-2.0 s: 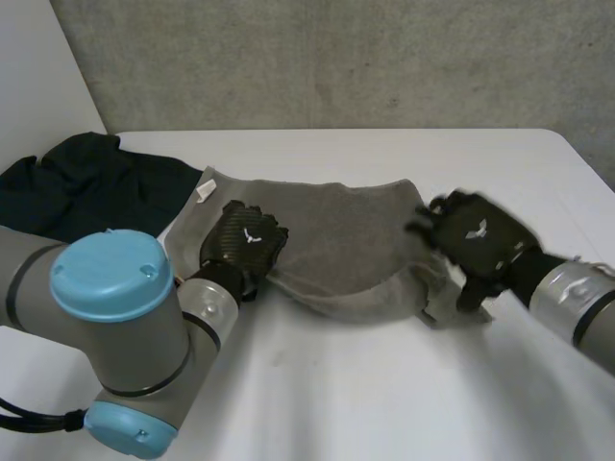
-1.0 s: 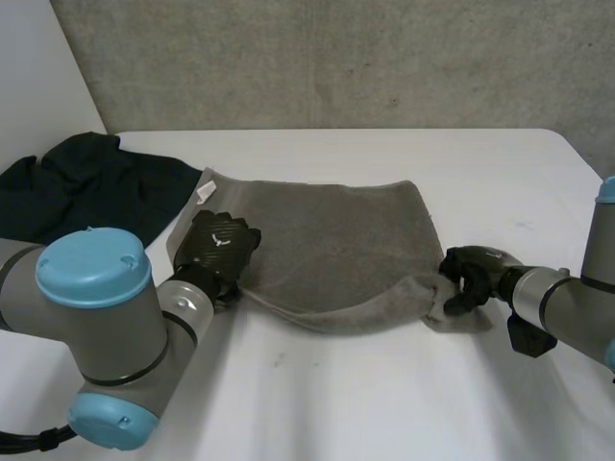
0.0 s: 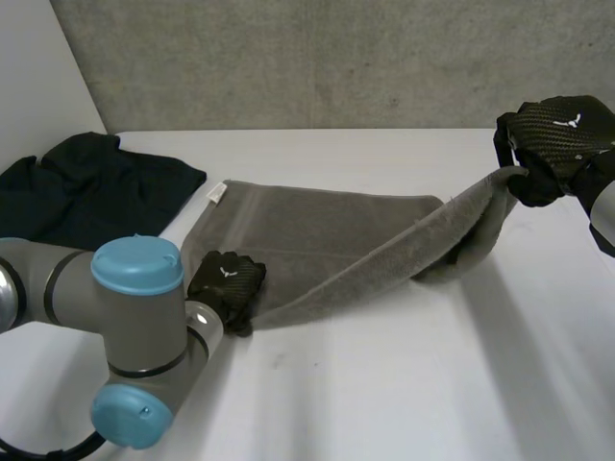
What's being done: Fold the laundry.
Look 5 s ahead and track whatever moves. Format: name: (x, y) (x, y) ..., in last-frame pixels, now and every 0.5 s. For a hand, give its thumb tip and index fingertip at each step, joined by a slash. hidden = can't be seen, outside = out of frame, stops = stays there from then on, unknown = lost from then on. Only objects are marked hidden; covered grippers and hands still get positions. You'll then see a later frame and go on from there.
grey towel: (338, 244) (348, 231) (384, 210) (359, 279) (343, 102) (333, 149) (329, 233) (338, 259) (378, 305) (382, 277) (377, 285)
left robot hand: (246, 331)/(261, 278) (247, 331)/(261, 276) (215, 277)/(227, 233) (177, 277)/(209, 233) (159, 127)/(177, 84) (185, 195)/(199, 155) (181, 290)/(197, 252) (154, 311)/(178, 267) (169, 285)/(193, 244) (209, 227)/(224, 194) (203, 234)/(218, 177)
right robot hand: (514, 185)/(505, 164) (525, 156)/(518, 135) (554, 121)/(548, 100) (560, 249)/(527, 219) (544, 116)/(528, 76) (515, 191)/(498, 151) (515, 280)/(494, 242) (551, 305)/(515, 265) (574, 300)/(533, 263) (531, 233)/(517, 203) (552, 275)/(529, 200)

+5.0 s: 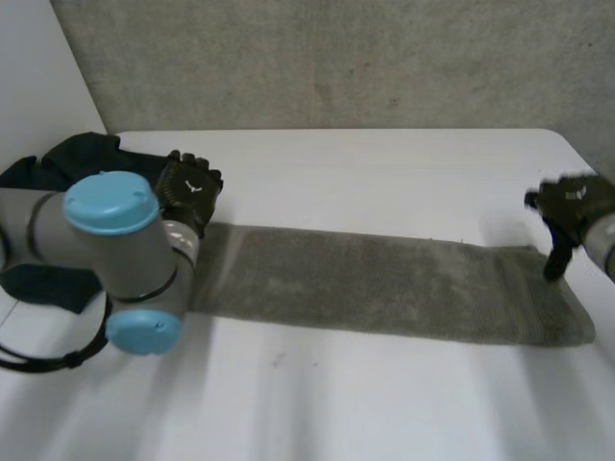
grey towel: (377, 285) (377, 285) (427, 293) (392, 286) (392, 293) (392, 293) (370, 293) (352, 293) (355, 293) (357, 293) (331, 289)
left robot hand: (203, 234)/(218, 177) (202, 286)/(222, 206) (190, 288)/(209, 205) (169, 283)/(186, 206) (184, 278)/(202, 189) (187, 285)/(206, 198) (183, 285)/(201, 196) (188, 286)/(207, 197) (230, 292)/(252, 208) (271, 298)/(297, 219) (224, 270)/(239, 176)
right robot hand: (552, 275)/(529, 200) (566, 330)/(544, 292) outside (322, 281)/(293, 245) (400, 251)/(375, 170) (410, 281)/(401, 240) (337, 317)/(306, 258) (294, 344)/(248, 273) (370, 338)/(336, 280) (447, 332)/(424, 288) (346, 300)/(320, 264)

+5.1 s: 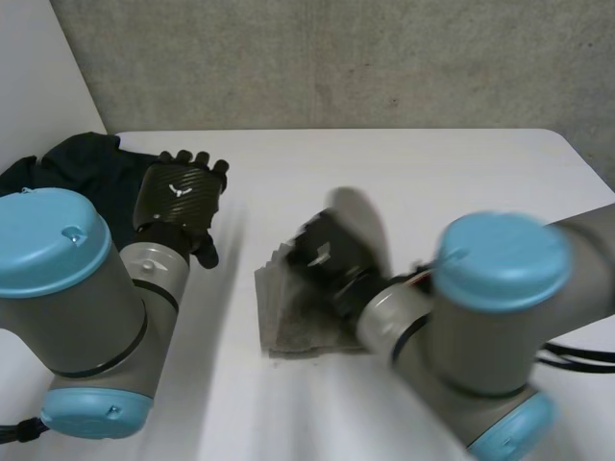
grey towel: (325, 288) (313, 303) (314, 304) (314, 304) (314, 304) (310, 303) (309, 303) (313, 301) (376, 245) (507, 206) (562, 193)
left robot hand: (209, 263)/(222, 165) (232, 272)/(242, 177) (279, 345)/(293, 255) (266, 307)/(285, 210) (262, 253)/(293, 141) (262, 271)/(294, 161) (260, 274)/(291, 166) (260, 277)/(291, 169) (259, 287)/(290, 185) (258, 295)/(287, 198) (253, 291)/(280, 193)
right robot hand: (317, 293)/(289, 257) (341, 305)/(305, 219) (354, 322)/(323, 249) (378, 311)/(348, 231) (405, 349)/(381, 265) (357, 356)/(337, 283) (352, 350)/(329, 279) (355, 344)/(335, 296) (415, 241)/(392, 200) (546, 212)/(531, 175) outside

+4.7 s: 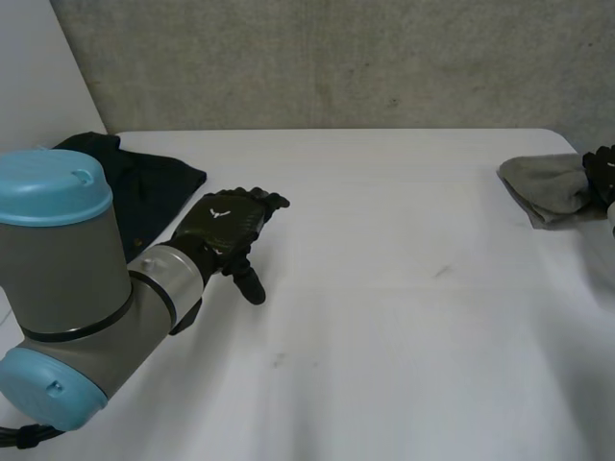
grey towel: (559, 190) (564, 195) (568, 200) (568, 200) (568, 200) (568, 200) (568, 200) (568, 200) (568, 200) (568, 200) hidden
dark shorts: (88, 214) (88, 214) (88, 214) (88, 214) (90, 211) (145, 210) (228, 305) (244, 329) (263, 312) (274, 304) (269, 313)
left robot hand: (258, 299)/(285, 203) (250, 286)/(277, 186) (243, 273)/(268, 170) (108, 215)/(143, 144) (66, 250)/(89, 208) (170, 240)/(195, 185) (199, 274)/(223, 190) (179, 326)/(194, 252) (189, 249)/(204, 197) (193, 214)/(214, 156) (202, 322)/(221, 221)
right robot hand: (598, 200)/(587, 165) outside outside (367, 326)/(317, 241) (376, 375)/(324, 290) (452, 307)/(413, 220) (452, 309)/(417, 223) (400, 364)/(357, 305) (407, 334)/(364, 284) (400, 292)/(365, 247) (362, 272)/(338, 233)

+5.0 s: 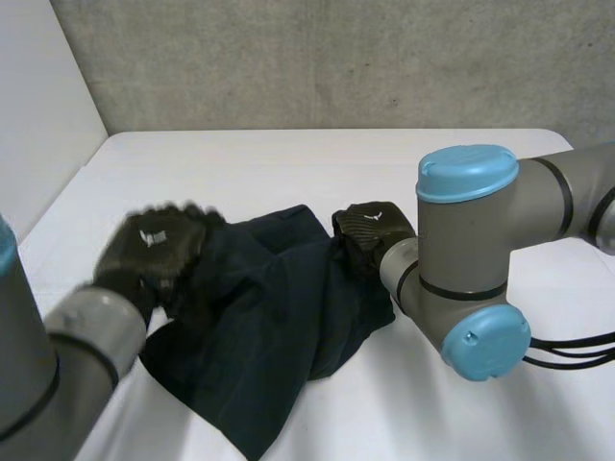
dark shorts: (269, 313) (269, 307) (281, 289) (309, 284) (327, 312) (327, 312) (327, 308) (331, 285) (335, 261) (338, 243) (338, 249)
left robot hand: (202, 322)/(221, 221) (228, 368)/(247, 296) (214, 316)/(233, 271) (190, 210)/(207, 180) (221, 246)/(238, 216) (225, 290)/(246, 251) (228, 323)/(251, 277) (225, 317)/(250, 268) (222, 311)/(248, 259) (223, 295)/(249, 242) (240, 237)/(259, 191)
right robot hand: (362, 272)/(338, 233) (366, 273)/(343, 236) (398, 250)/(371, 212) (422, 229)/(389, 194) (403, 268)/(375, 237) (438, 315)/(412, 272) (465, 350)/(439, 298) (459, 335)/(431, 287) (453, 320)/(423, 277) (450, 297)/(420, 258) (457, 243)/(433, 204)

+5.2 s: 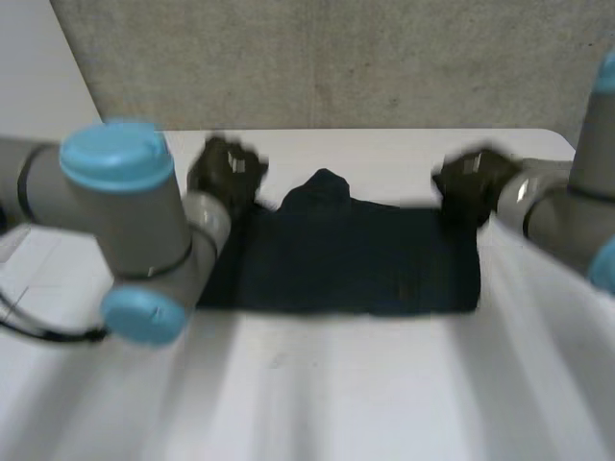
dark shorts: (338, 252) (341, 242) (340, 291) (339, 333) (336, 340) (336, 340) (335, 340) (333, 330) (332, 319) (340, 310) (343, 314)
left robot hand: (246, 213)/(263, 171) (242, 236)/(259, 193) (240, 354)/(261, 310) (232, 418)/(257, 366) (212, 294)/(242, 218) (235, 268)/(257, 225) (234, 264)/(251, 229) (217, 255)/(236, 196) (208, 286)/(231, 202) (225, 426)/(254, 332) (229, 381)/(250, 328)
right robot hand: (459, 221)/(438, 182) (486, 219)/(458, 176) (504, 324)/(464, 278) (518, 405)/(467, 356) (510, 388)/(460, 338) (500, 380)/(455, 326) (501, 382)/(455, 327) (493, 357)/(452, 308) (487, 335)/(451, 292) (487, 333)/(455, 284) (495, 353)/(452, 292)

